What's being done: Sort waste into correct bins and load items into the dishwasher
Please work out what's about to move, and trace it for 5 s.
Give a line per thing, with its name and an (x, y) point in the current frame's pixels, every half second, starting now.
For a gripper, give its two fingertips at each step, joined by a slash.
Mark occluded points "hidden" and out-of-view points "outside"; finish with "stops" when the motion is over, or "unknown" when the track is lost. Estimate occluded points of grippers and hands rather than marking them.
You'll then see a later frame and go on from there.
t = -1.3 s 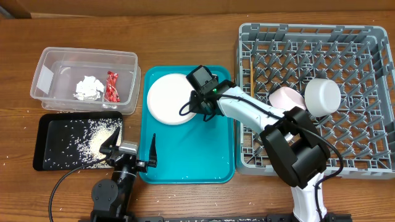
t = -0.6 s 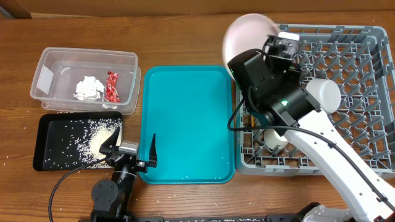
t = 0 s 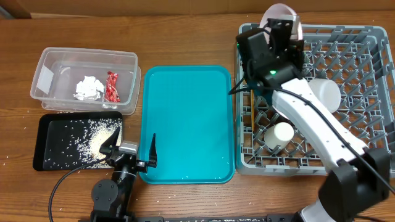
pale pink plate: (281, 34) (280, 51) (275, 55) stops
robot's right gripper: (302, 47)/(302, 47) (297, 56)/(298, 56) (272, 65)/(288, 65) (232, 85)/(264, 81) (252, 88)/(290, 71) (270, 125)/(305, 110) (264, 136)/(294, 123) stops

